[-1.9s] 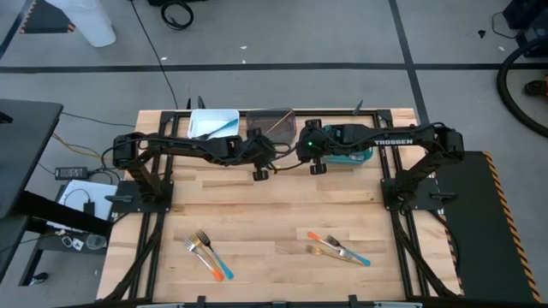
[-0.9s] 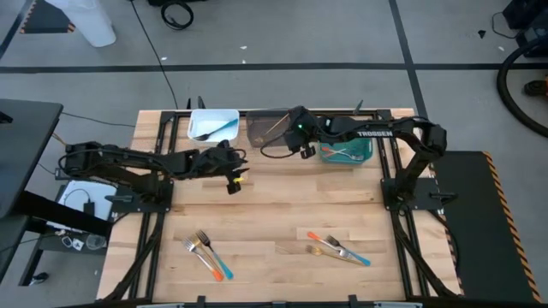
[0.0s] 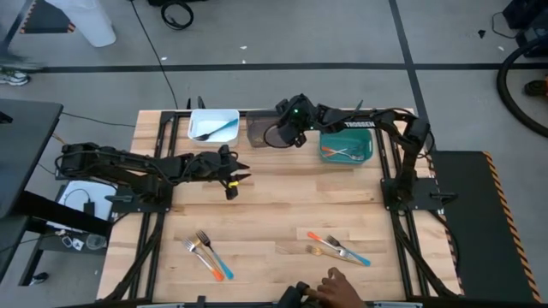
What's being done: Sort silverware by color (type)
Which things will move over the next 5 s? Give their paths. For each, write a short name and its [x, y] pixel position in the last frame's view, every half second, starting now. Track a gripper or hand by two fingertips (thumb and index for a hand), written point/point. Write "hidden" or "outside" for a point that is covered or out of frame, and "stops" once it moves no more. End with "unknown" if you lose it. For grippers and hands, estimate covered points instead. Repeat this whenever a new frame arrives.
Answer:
robot's left gripper: [250, 168]/[251, 175] [250, 168]/[252, 175] [250, 169]/[251, 175] [248, 170]/[250, 176] [241, 184]/[242, 189] [231, 202]/[230, 208] [226, 230]/[223, 236] [216, 243]/[213, 249] [215, 247]/[211, 253] [216, 246]/[212, 251] [214, 247]/[213, 248]
robot's right gripper: [277, 126]/[276, 125] [276, 125]/[276, 124] [278, 125]/[276, 123] [278, 121]/[277, 118] [275, 131]/[274, 127] [269, 139]/[269, 135] [272, 163]/[273, 159] [277, 179]/[278, 175] [277, 190]/[278, 186] stops

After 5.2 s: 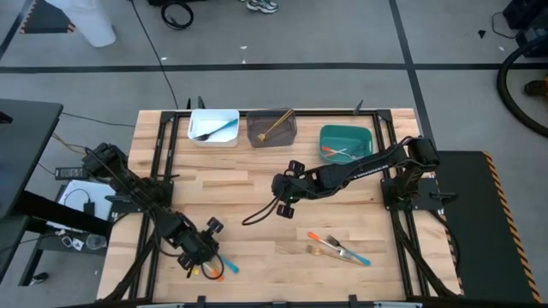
fork with blue handle: [216, 254] [220, 228] [225, 177] [223, 147] [219, 131] stops
robot's left gripper: [213, 246]/[213, 247] [218, 224]/[217, 225] [222, 175]/[222, 176] [217, 143]/[217, 144] [216, 128]/[216, 128] [211, 125]/[211, 126] [210, 126]/[210, 126] [210, 123]/[213, 129] [217, 130]/[220, 136] [234, 168]/[234, 175] [226, 209]/[223, 214]
robot's right gripper: [276, 192]/[277, 188] [283, 189]/[284, 186] [282, 155]/[282, 154] [279, 149]/[279, 148] [276, 145]/[276, 144] [277, 142]/[277, 141] [277, 142]/[277, 141] [277, 144]/[277, 142] [278, 144]/[278, 143] stops

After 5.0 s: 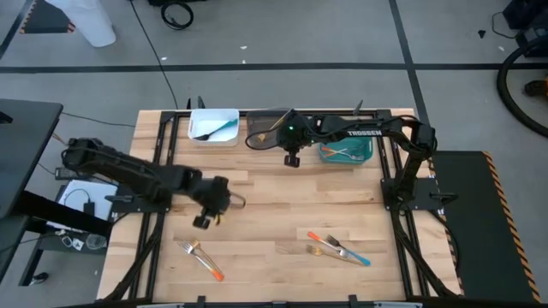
robot's left gripper: [226, 209]/[223, 214] [218, 222]/[214, 231] [209, 243]/[205, 252] [206, 247]/[201, 255] [204, 242]/[200, 251] [210, 235]/[207, 244] [213, 237]/[207, 244] [215, 241]/[209, 249] [214, 243]/[208, 250] [212, 247]/[209, 250] [212, 236]/[212, 237]
robot's right gripper: [280, 147]/[281, 146] [278, 153]/[278, 152] [274, 158]/[274, 157] [273, 161]/[273, 160] stops

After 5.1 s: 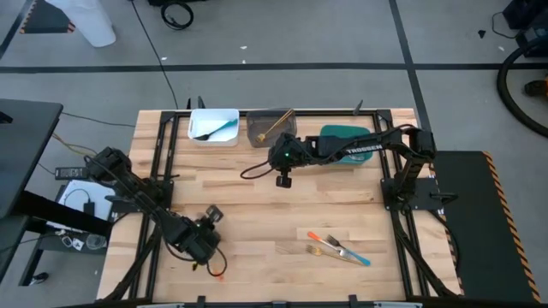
gold fork: [209, 246] [222, 216] [239, 187] [251, 169] [258, 164] [269, 159] [277, 162] [280, 163] [280, 162] [281, 163] [284, 159]
robot's left gripper: [213, 227]/[213, 227] [221, 196]/[221, 197] [234, 173]/[234, 173] [251, 169]/[251, 170] [260, 165]/[261, 166] [267, 161]/[267, 161] [275, 166]/[275, 166] [276, 166]/[276, 166] [277, 161]/[277, 164] [269, 153]/[269, 159] [252, 159]/[253, 166]
robot's right gripper: [270, 164]/[271, 163] [269, 166]/[269, 164] [271, 163]/[271, 155] [277, 161]/[277, 152] [286, 158]/[286, 150] [280, 168]/[277, 160] [279, 164]/[276, 158] [278, 162]/[277, 160] [278, 161]/[277, 161] [280, 163]/[279, 162] [283, 159]/[283, 158]

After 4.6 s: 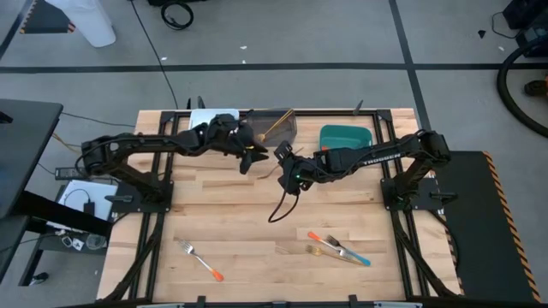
gold fork: [281, 163] [284, 158] [286, 147] [280, 136] [274, 127] [273, 119] [273, 117] [273, 117] [273, 118] [273, 122] [272, 126]
hand: outside outside outside outside [312, 306]/[315, 300] [311, 306]/[305, 302] [318, 306]/[315, 302] [326, 306]/[328, 303] [330, 306]/[333, 302] [325, 306]/[324, 299] [321, 306]/[316, 297]
robot's left gripper: [268, 152]/[268, 158] [250, 161]/[251, 169] [238, 168]/[240, 175] [232, 177]/[233, 185] [235, 174]/[237, 182] [235, 173]/[237, 181] [239, 172]/[241, 179] [251, 172]/[251, 179] [247, 158]/[248, 164] [244, 149]/[247, 157] [246, 148]/[249, 158]
robot's right gripper: [280, 164]/[279, 163] [283, 159]/[283, 158] [281, 150]/[281, 149] [278, 136]/[278, 135] [269, 128]/[268, 127] [270, 116]/[270, 114] [278, 117]/[278, 116] [276, 121]/[276, 120] [274, 123]/[273, 122] [274, 130]/[273, 129] [275, 129]/[274, 128]

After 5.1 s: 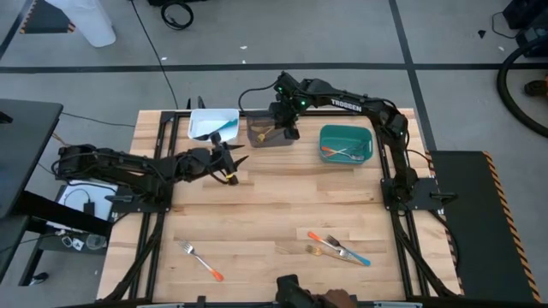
hand: [319, 306]/[313, 296] [320, 306]/[314, 296] [314, 304]/[307, 290] [308, 304]/[302, 289] [305, 306]/[297, 295] [302, 305]/[293, 290] [301, 306]/[293, 294] [300, 306]/[295, 304] outside outside outside
robot's left gripper: [245, 146]/[249, 155] [246, 145]/[249, 155] [245, 151]/[249, 160] [241, 156]/[245, 164] [241, 163]/[244, 171] [241, 164]/[245, 173] [238, 197]/[237, 205] [227, 212]/[225, 221] [213, 232]/[209, 241] [207, 248]/[202, 258] [202, 253]/[197, 262]
robot's right gripper: [275, 129]/[275, 128] [277, 127]/[276, 126] [273, 116]/[272, 115] [279, 118]/[279, 117] [274, 127]/[273, 126] [272, 130]/[271, 127] [272, 129]/[269, 122] [272, 131]/[269, 124] [273, 124]/[273, 116] [269, 136]/[271, 128] [269, 139]/[271, 131]

